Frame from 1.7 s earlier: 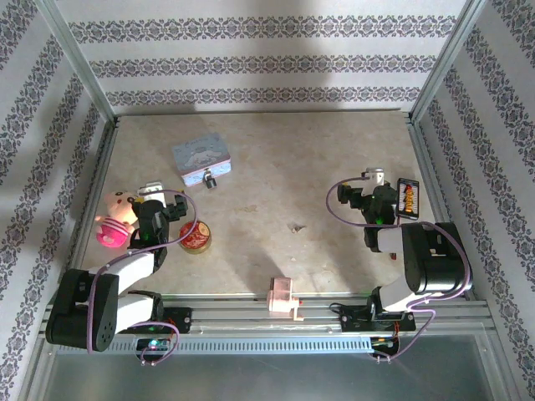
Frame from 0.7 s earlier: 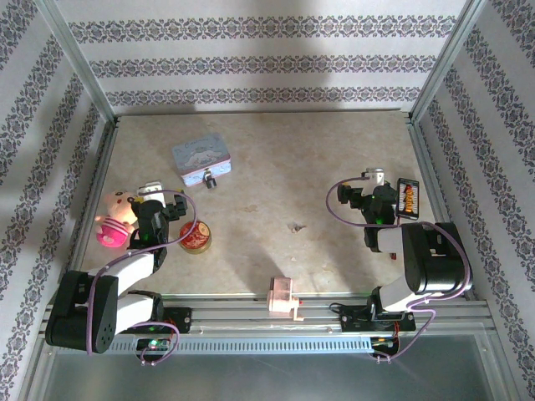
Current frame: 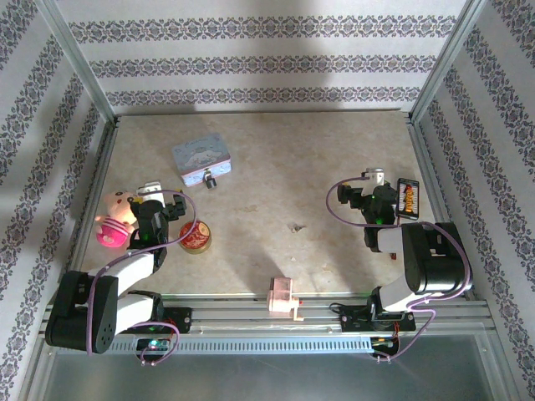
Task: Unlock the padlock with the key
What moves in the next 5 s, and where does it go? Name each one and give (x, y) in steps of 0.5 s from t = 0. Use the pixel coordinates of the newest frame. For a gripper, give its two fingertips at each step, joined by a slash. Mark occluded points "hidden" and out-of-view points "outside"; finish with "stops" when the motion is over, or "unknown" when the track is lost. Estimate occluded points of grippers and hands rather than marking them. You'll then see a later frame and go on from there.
robot's left gripper: (144, 197)/(174, 191) (143, 195)/(174, 190) (144, 189)/(175, 183) (183, 196)/(212, 195) (180, 208)/(208, 201) (179, 208)/(206, 202) stops
robot's right gripper: (345, 181)/(372, 181) (354, 173)/(383, 176) (353, 193)/(384, 199) (314, 221)/(344, 218) (297, 234)/(314, 229) (286, 233)/(298, 228) (290, 232)/(298, 228) (292, 231)/(302, 226) (303, 231)/(314, 228) (300, 227)/(316, 226) (300, 224)/(315, 227)

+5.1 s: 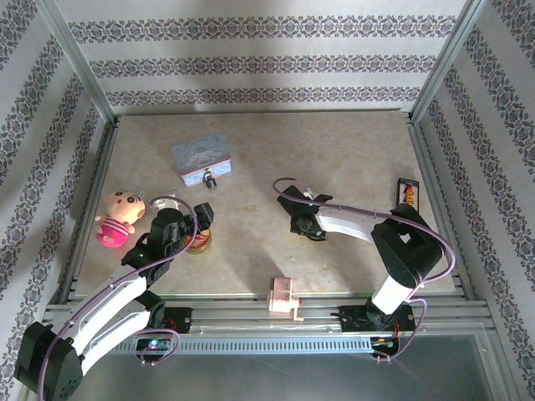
small silver keys on a ring: hidden hidden hidden hidden hidden hidden (262, 211) (251, 205) (247, 205) stops
robot's left gripper: (179, 213)/(206, 205) (179, 212)/(206, 205) (181, 213)/(207, 206) (181, 213)/(208, 206) (181, 212)/(208, 206) (191, 206)/(217, 202) (209, 204)/(230, 206) (229, 202)/(243, 213) (236, 197)/(248, 214) (241, 191)/(251, 205) (243, 194)/(251, 208)
robot's right gripper: (300, 226)/(315, 228) (303, 229)/(312, 231) (306, 229)/(314, 231) (307, 228)/(316, 231) (313, 229)/(313, 229) (300, 224)/(301, 224) (269, 215)/(269, 215) (251, 206)/(251, 206) stops

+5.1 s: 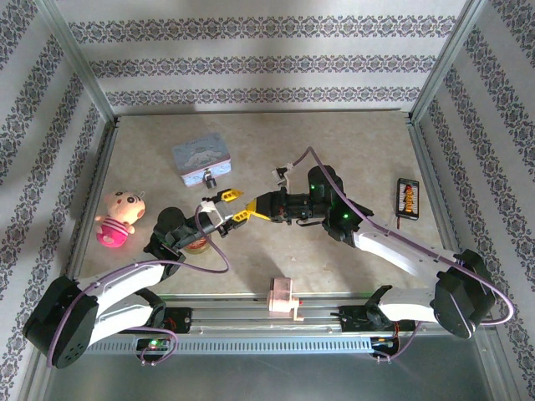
robot's left gripper: (244, 194)/(251, 208) (246, 194)/(252, 205) (249, 203)/(249, 203) (245, 206)/(245, 206) (244, 212)/(244, 213) (243, 213)/(243, 214) (243, 214)/(243, 214) (243, 214)/(243, 214) (242, 212)/(242, 213) (239, 206)/(243, 215) (221, 196)/(233, 204)
robot's right gripper: (248, 209)/(248, 209) (248, 209)/(248, 209) (250, 208)/(250, 208) (253, 209)/(255, 211) (259, 204)/(268, 203) (253, 214)/(263, 211) (247, 208)/(255, 205) (240, 207)/(247, 204) (242, 208)/(247, 206) (244, 208)/(244, 208) (266, 204)/(266, 204)

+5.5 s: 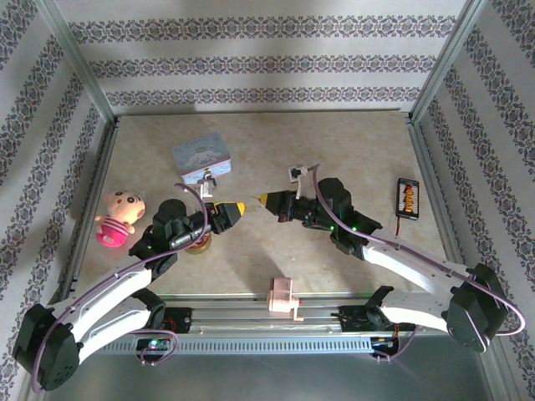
small silver keys on a ring: (257, 199) (251, 200) (249, 200) (248, 200) (251, 207) (254, 213) stops
robot's left gripper: (236, 205)/(244, 206) (243, 201)/(248, 202) (245, 196)/(248, 196) (246, 193)/(246, 193) (249, 196)/(249, 196) (253, 206)/(253, 206) stops
robot's right gripper: (262, 197)/(262, 197) (254, 196)/(254, 196) (251, 198)/(251, 198) (250, 198)/(251, 197) (257, 210)/(262, 204) (258, 222)/(260, 213) (252, 225)/(253, 217) (252, 224)/(253, 218) (254, 223)/(256, 214) stops

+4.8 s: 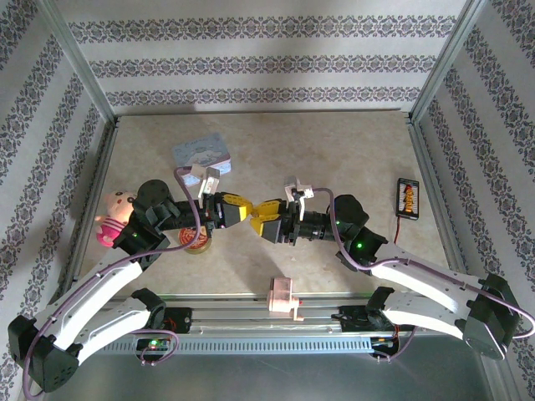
small silver keys on a ring: (253, 213) (252, 213) (252, 214) (253, 216) (262, 211) (271, 207) (279, 207) (286, 207) (287, 207) (285, 208) (283, 210)
robot's left gripper: (252, 207)/(252, 207) (252, 207)/(252, 207) (252, 207)/(252, 207) (251, 203)/(252, 208) (219, 176)/(238, 189) (208, 188)/(236, 185) (203, 186)/(233, 182) (205, 181)/(230, 177) (199, 186)/(216, 181) (203, 186)/(218, 182) (204, 182)/(216, 179)
robot's right gripper: (251, 222)/(252, 213) (251, 220)/(252, 215) (254, 218)/(255, 215) (255, 216)/(255, 216) (264, 212)/(264, 212) (282, 211)/(282, 211) (285, 211)/(285, 211) stops

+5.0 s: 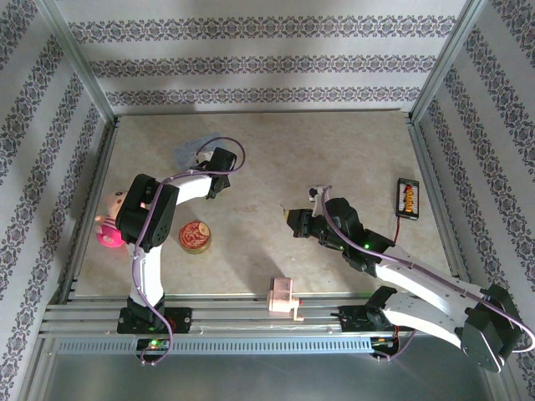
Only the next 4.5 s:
small silver keys on a ring: (283, 210) (283, 211) (285, 216) (280, 223) (275, 231) stops
light blue tin box: (201, 159) (203, 158) (218, 173) (232, 181) (246, 189) (247, 189) (249, 189) stops
robot's left gripper: (204, 182)/(216, 179) (208, 180)/(215, 178) (225, 197)/(232, 196) (249, 215)/(256, 214) (253, 211)/(260, 209) (261, 211)/(267, 209) stops
robot's right gripper: (287, 213)/(287, 213) (286, 214)/(286, 214) (288, 218)/(288, 218) (288, 229)/(288, 229) (278, 234)/(278, 234) stops

